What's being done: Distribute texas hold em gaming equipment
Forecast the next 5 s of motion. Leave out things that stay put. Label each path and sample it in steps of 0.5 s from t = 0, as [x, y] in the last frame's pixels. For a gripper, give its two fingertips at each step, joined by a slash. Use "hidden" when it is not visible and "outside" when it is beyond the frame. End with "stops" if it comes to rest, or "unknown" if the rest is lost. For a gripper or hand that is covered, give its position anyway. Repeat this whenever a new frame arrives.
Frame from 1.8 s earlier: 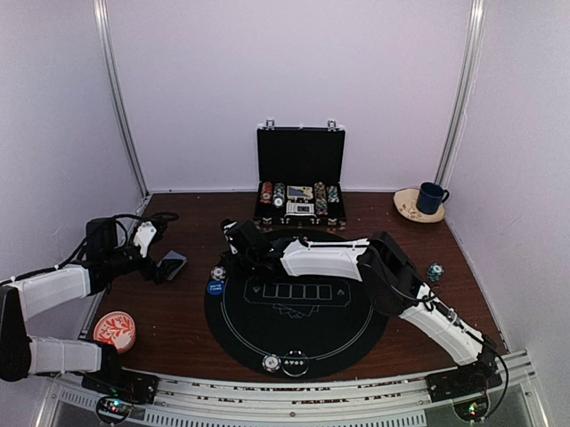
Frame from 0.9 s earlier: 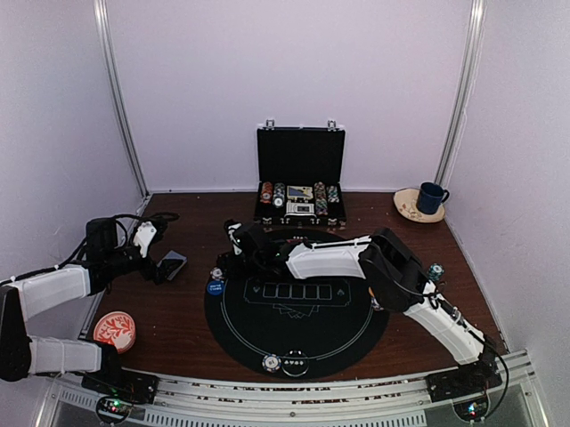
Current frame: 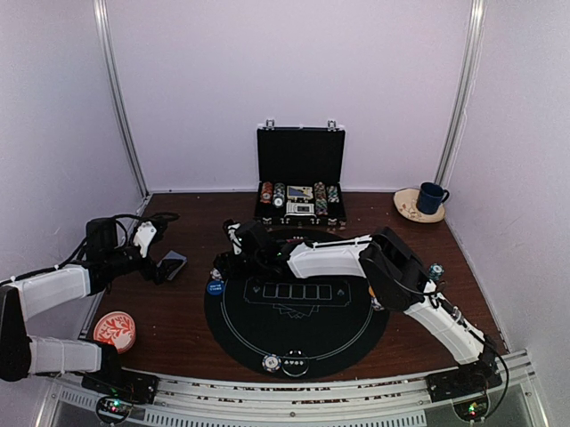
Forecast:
robot's right gripper: [215, 265]/[235, 258] [213, 266]/[233, 260] [232, 240]/[263, 230] [343, 235]/[379, 232] [414, 245]/[447, 252] [424, 255]/[452, 266] [426, 265]/[450, 276] [427, 263]/[446, 272] [426, 263]/[445, 272] stops

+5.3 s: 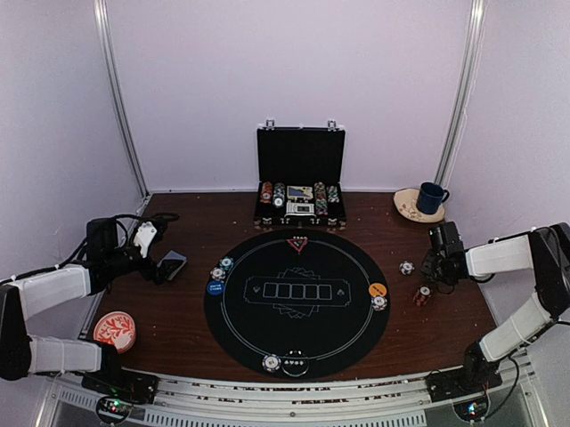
green poker chips: hidden hidden hidden hidden hidden [248, 344] [248, 353] [250, 354] stops
robot's right gripper: [430, 264]/[441, 270] [432, 259]/[443, 265] [409, 247]/[421, 251] [311, 270]/[324, 264] [243, 333]/[253, 320] [243, 357]/[250, 344] [244, 360]/[251, 347] [246, 362]/[253, 349] [247, 363]/[255, 349] [247, 363]/[256, 348] [245, 366]/[261, 337]

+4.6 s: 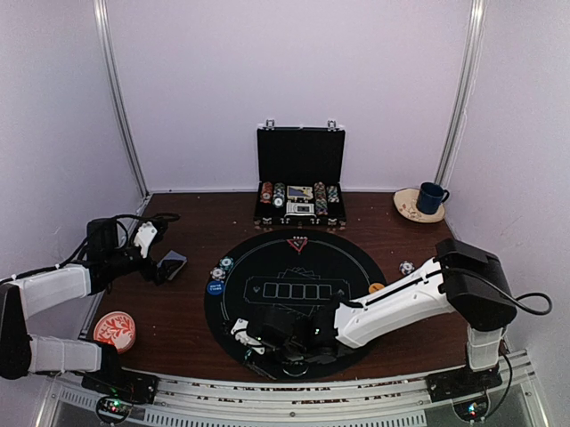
robot's right gripper: [246, 365]/[256, 347] [243, 359]/[263, 325] [311, 267]/[348, 251] [417, 245]/[449, 254] [427, 256]/[455, 267] [423, 263]/[447, 272] [424, 265]/[444, 273] [424, 265]/[443, 273] stops

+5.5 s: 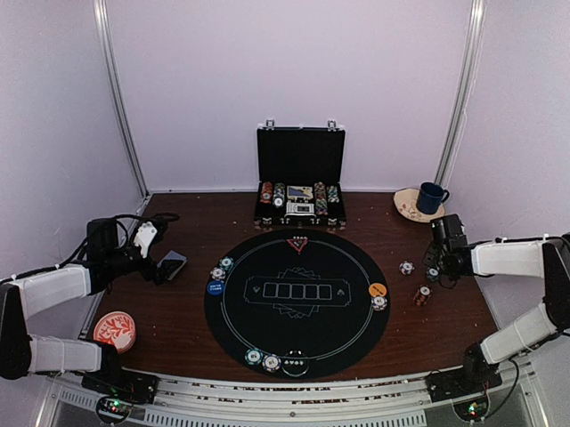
robot's right gripper: [433, 255]/[444, 260] [398, 248]/[411, 250] [373, 290]/[387, 290] [375, 318]/[389, 318] [377, 317]/[391, 318] [375, 316]/[388, 316] [372, 318]/[386, 318] [373, 315]/[387, 315] [369, 313]/[388, 313] [361, 289]/[394, 291] [410, 249]/[442, 258]

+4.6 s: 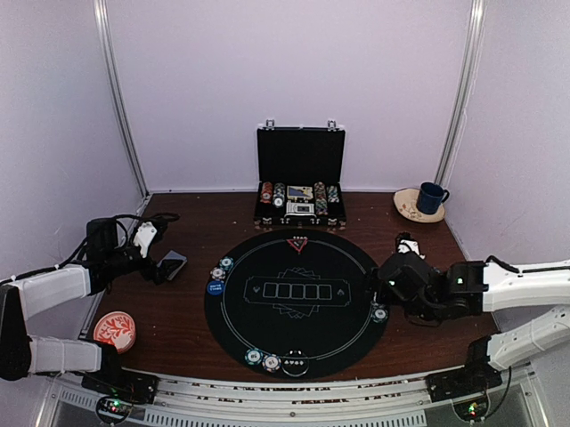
robot's right gripper: [366, 278]/[400, 281] [419, 248]/[449, 257] [432, 254]/[458, 265] [433, 260]/[456, 270] [429, 255]/[451, 265] [416, 258]/[439, 266] [414, 267]/[440, 274] [411, 274]/[438, 281] [409, 277]/[437, 284] [410, 277]/[436, 284] [413, 284]/[435, 290]

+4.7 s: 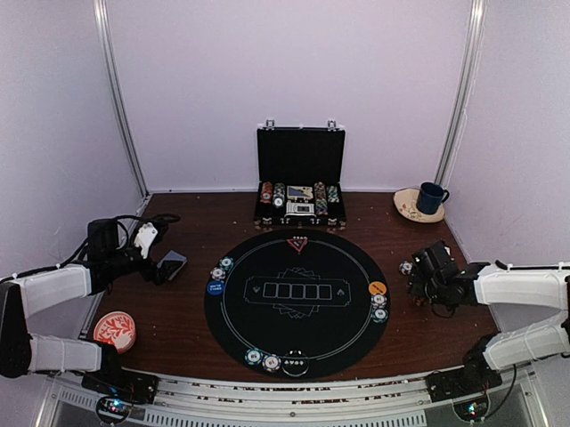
robot's right gripper: [412, 279]/[436, 285] [412, 285]/[434, 291] [413, 288]/[433, 293] [416, 288]/[431, 293] [417, 288]/[430, 292] [413, 282]/[426, 285] [333, 250]/[348, 250] [258, 243]/[271, 243] [242, 242]/[255, 242] [240, 248]/[252, 247] [236, 248]/[251, 247]

